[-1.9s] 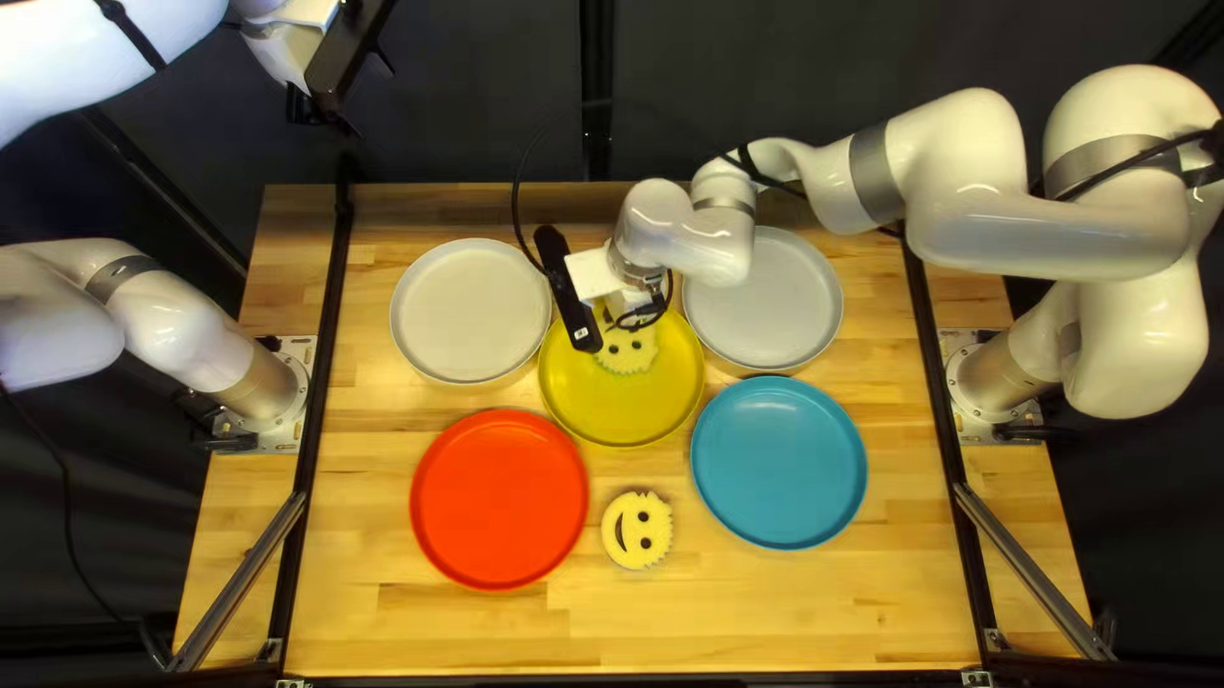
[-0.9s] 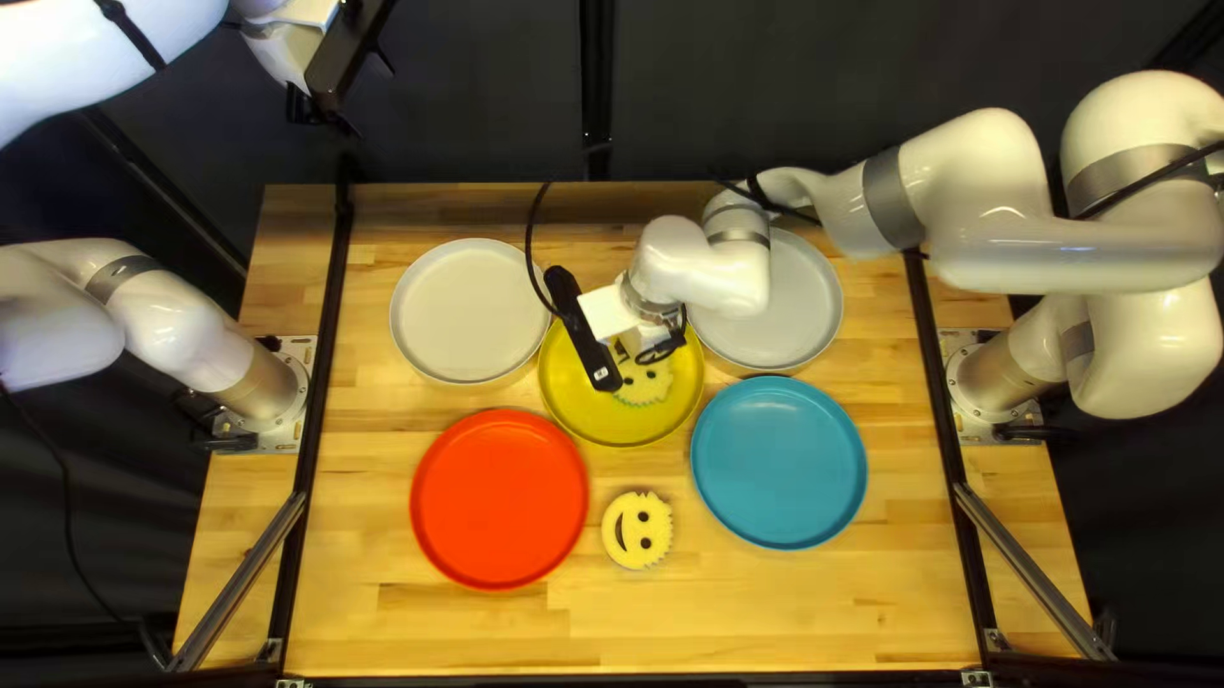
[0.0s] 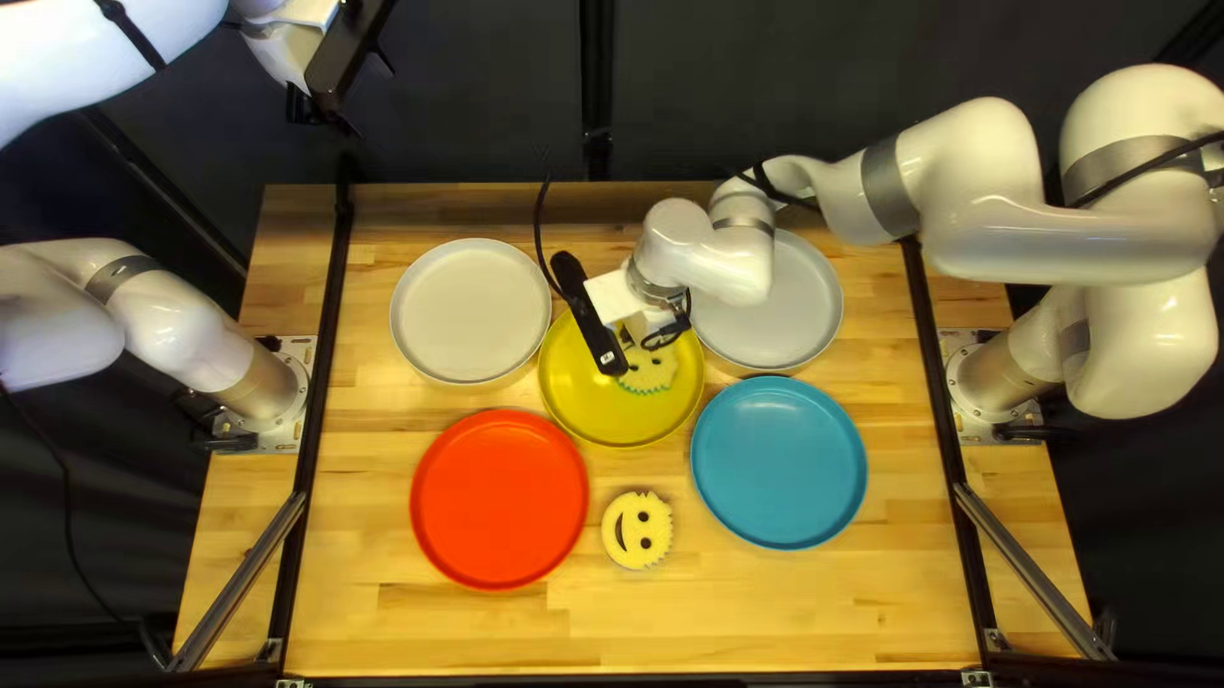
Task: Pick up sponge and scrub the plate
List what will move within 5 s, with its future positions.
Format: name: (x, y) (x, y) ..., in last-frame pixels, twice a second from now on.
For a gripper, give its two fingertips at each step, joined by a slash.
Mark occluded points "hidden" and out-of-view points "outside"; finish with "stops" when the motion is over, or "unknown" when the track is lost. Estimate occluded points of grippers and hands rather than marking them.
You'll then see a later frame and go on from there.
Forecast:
yellow and green smiley sponge: (646, 365) (656, 382) (651, 345) (656, 379) (636, 369) (615, 357) (599, 353) (600, 343) (602, 358) (609, 372) (618, 334)
robot's right gripper: (634, 330)/(634, 330) (643, 352)/(643, 352) (637, 307)/(637, 307) (643, 344)/(643, 344) (605, 317)/(605, 317) (610, 301)/(610, 301) (583, 334)/(583, 334) (597, 299)/(597, 299) (595, 321)/(595, 321) (599, 353)/(599, 353) (612, 296)/(612, 296)

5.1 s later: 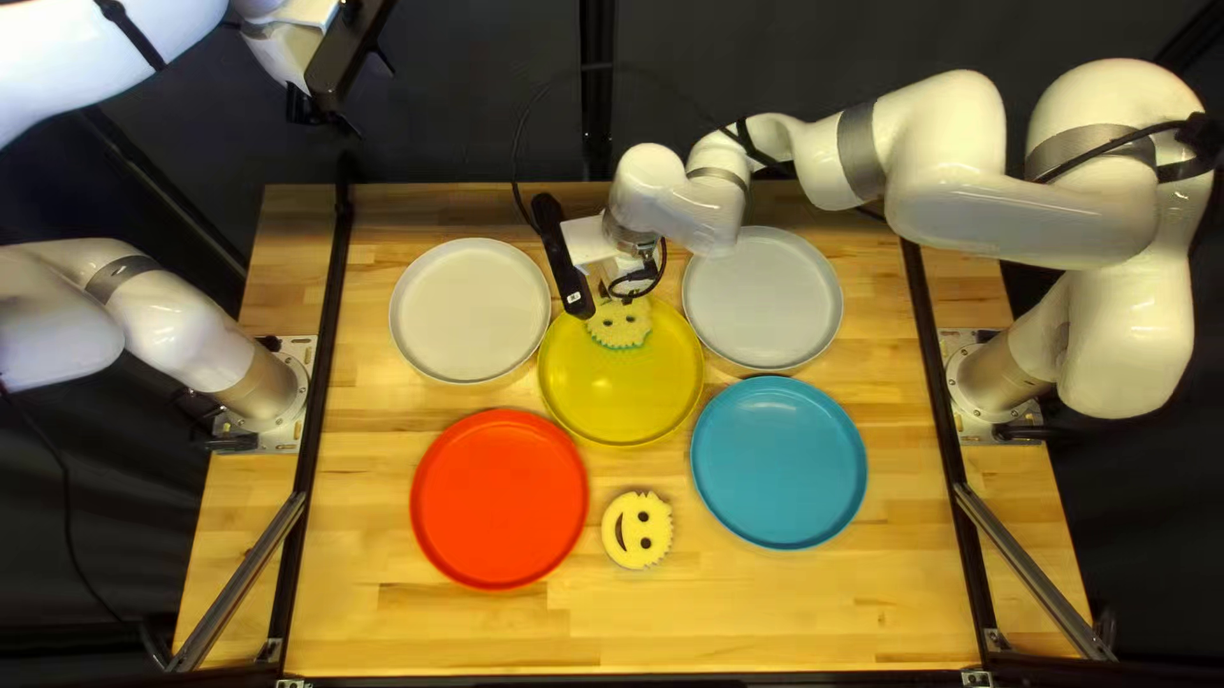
yellow and green smiley sponge: (620, 321) (618, 365) (620, 373) (627, 375) (635, 376) (643, 376) (651, 376) (660, 376) (654, 364) (639, 339) (637, 352)
robot's right gripper: (613, 287)/(613, 287) (609, 329)/(609, 329) (611, 339)/(611, 339) (621, 295)/(621, 295) (626, 341)/(626, 341) (626, 340)/(626, 340) (633, 300)/(633, 300) (648, 339)/(648, 339) (648, 338)/(648, 338) (627, 301)/(627, 301) (629, 332)/(629, 332)

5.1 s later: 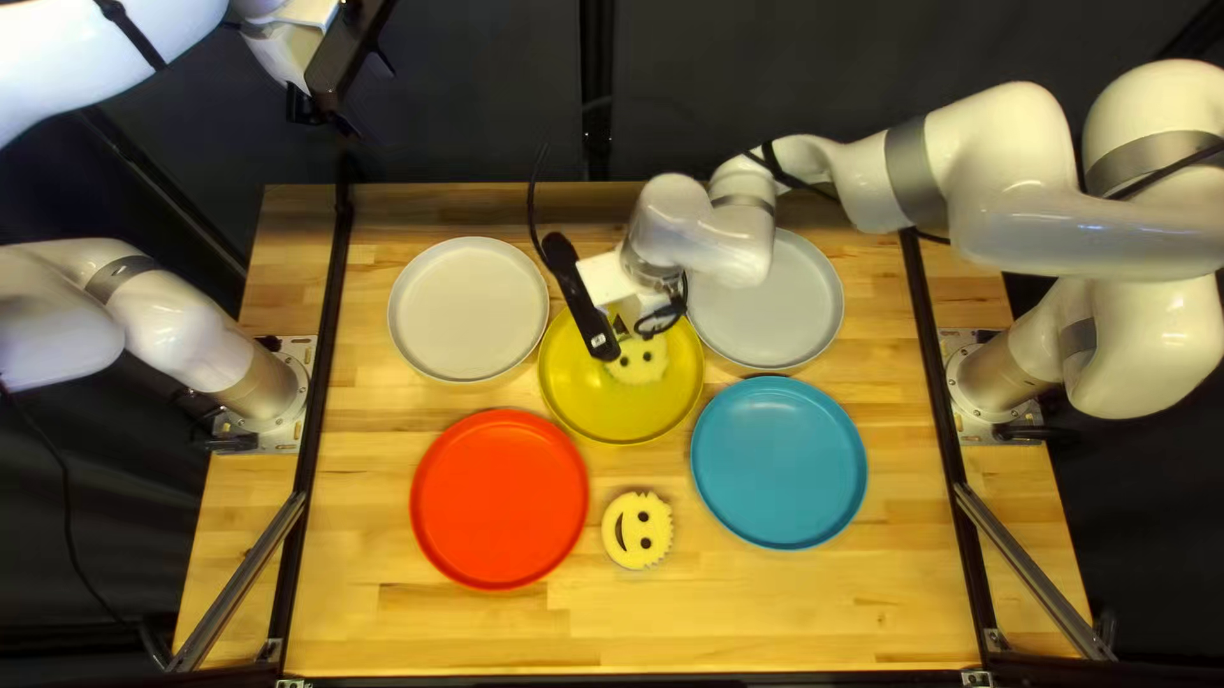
yellow and green smiley sponge: (637, 355) (631, 247) (633, 217) (644, 220) stops
robot's left gripper: (381, 73)/(347, 133) (381, 73)/(347, 133) (381, 73)/(347, 133) (381, 73)/(347, 133) (381, 73)/(347, 133) (381, 73)/(347, 133) (381, 73)/(347, 133) (417, 107)/(383, 168) (515, 218)/(474, 278) (526, 237)/(486, 298) (588, 353)/(544, 414)
robot's right gripper: (629, 323)/(629, 323) (630, 216)/(630, 216) (637, 205)/(632, 156) (751, 209)/(750, 158) (891, 189)/(888, 138) (928, 158)/(922, 105) stops

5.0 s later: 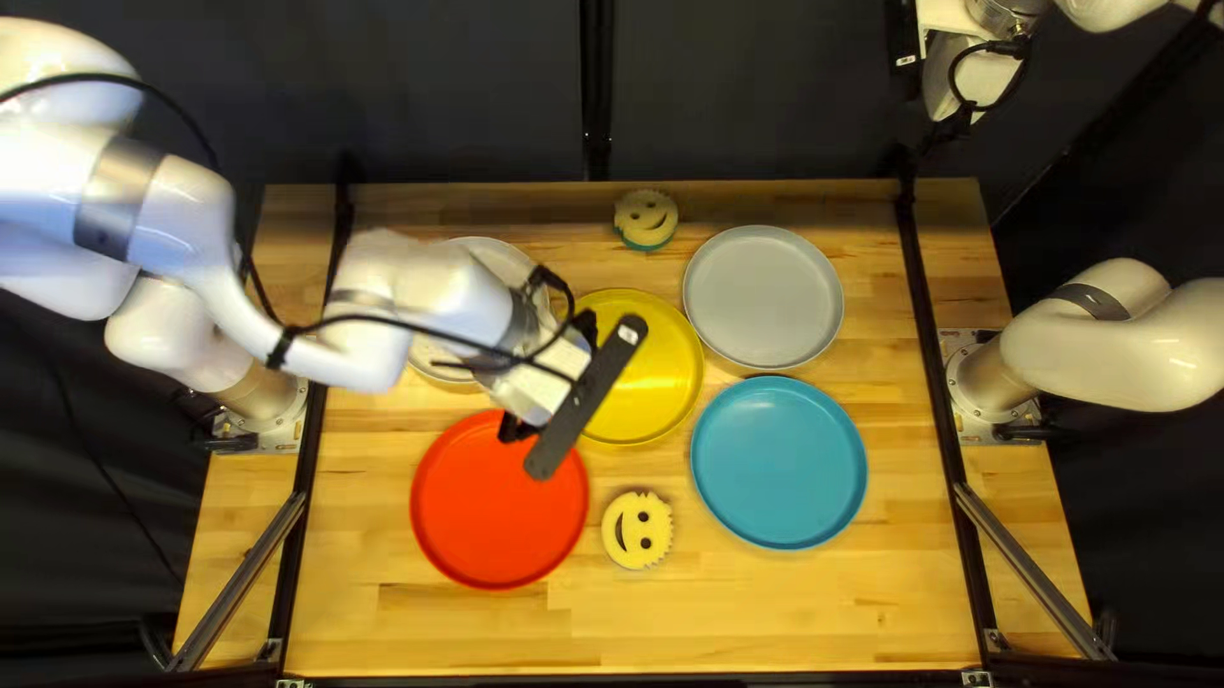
robot's left gripper: (593, 365)/(549, 426) (606, 396)/(560, 455) (627, 476)/(581, 537) (653, 506)/(608, 562) (655, 506)/(610, 561) (652, 522)/(606, 579) (659, 549)/(619, 606) (653, 543)/(614, 600) (641, 537)/(603, 592) (638, 540)/(607, 584) (625, 562)/(625, 562)

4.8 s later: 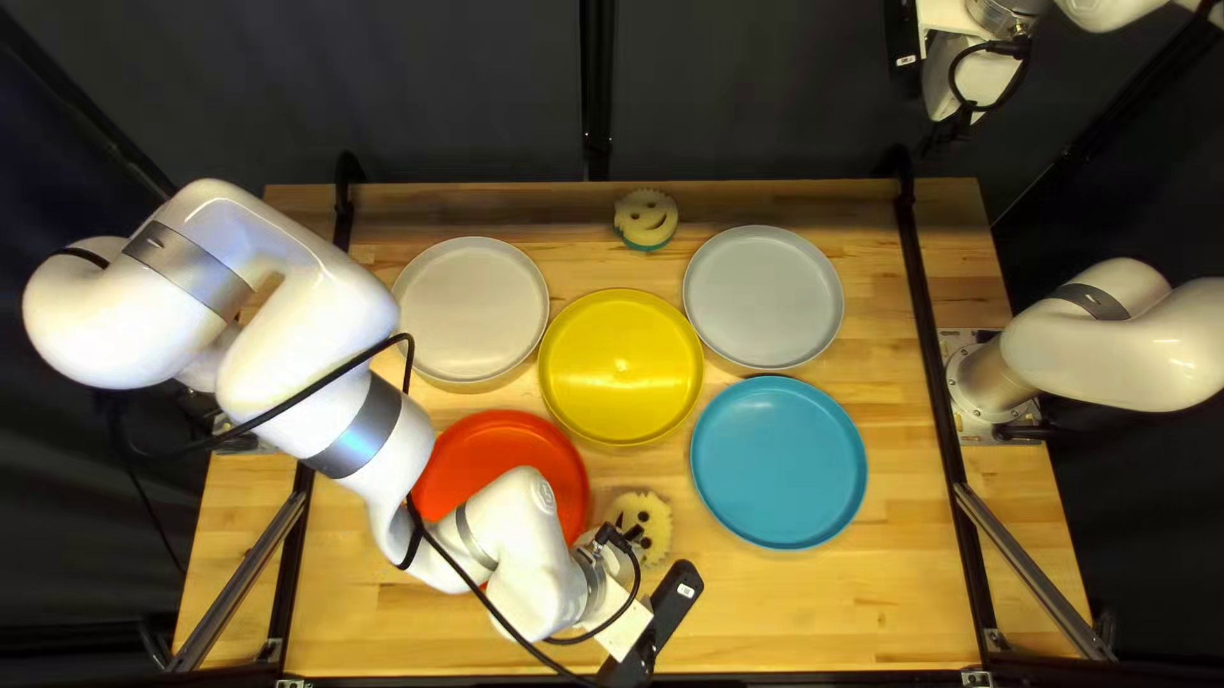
yellow smiley sponge: (637, 529) (637, 529) (639, 526) (639, 526) (639, 527) (637, 529) (617, 520) (589, 517) (564, 516) (561, 517) (551, 523)
robot's left gripper: (625, 562)/(625, 562) (630, 555)/(618, 570) (641, 536)/(603, 590) (644, 535)/(606, 589) (628, 558)/(628, 558) (627, 558)/(627, 558) (607, 548)/(607, 548) (572, 542)/(572, 542) (548, 543)/(548, 543) (548, 544)/(548, 544) (539, 550)/(539, 550)

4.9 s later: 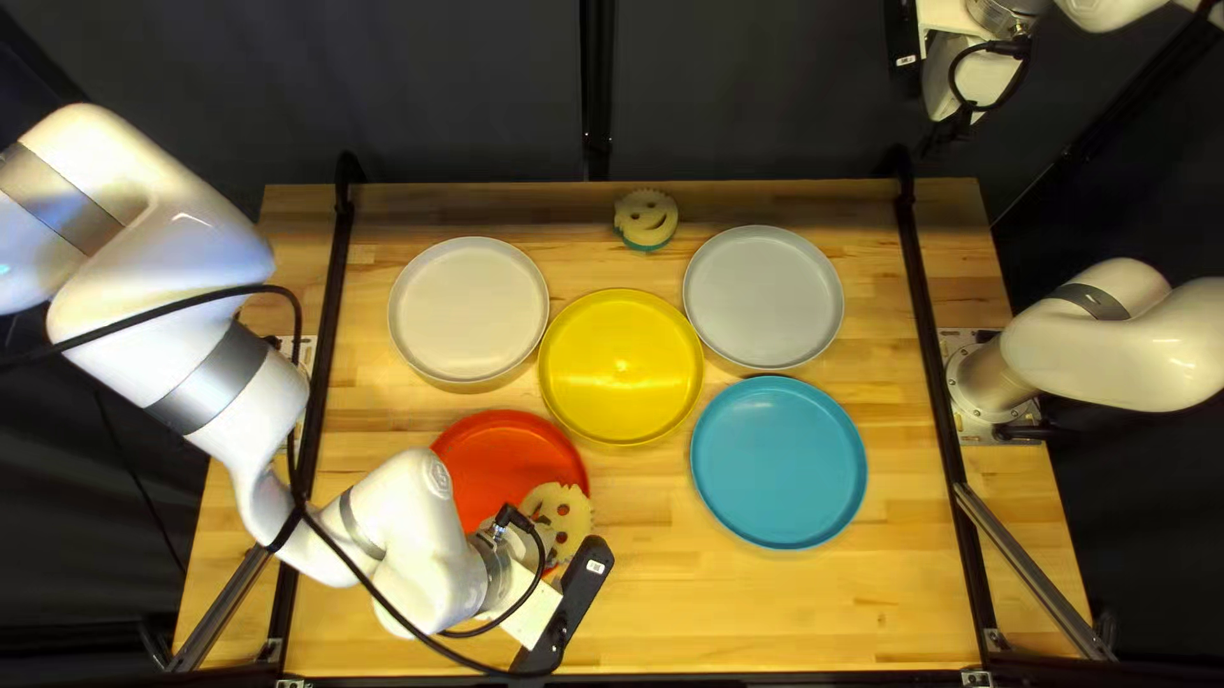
yellow smiley sponge: (555, 522) (531, 527) (522, 527) (512, 527) (512, 520) (528, 504) (516, 510) (498, 513) (496, 510) (494, 507) (466, 484)
robot's left gripper: (541, 549)/(541, 549) (516, 554)/(516, 554) (516, 521)/(516, 521) (510, 519)/(510, 519) (491, 551)/(491, 551) (524, 518)/(524, 518) (488, 543)/(488, 543) (488, 519)/(488, 519) (495, 497)/(495, 497) (479, 537)/(479, 537) (451, 507)/(451, 507)

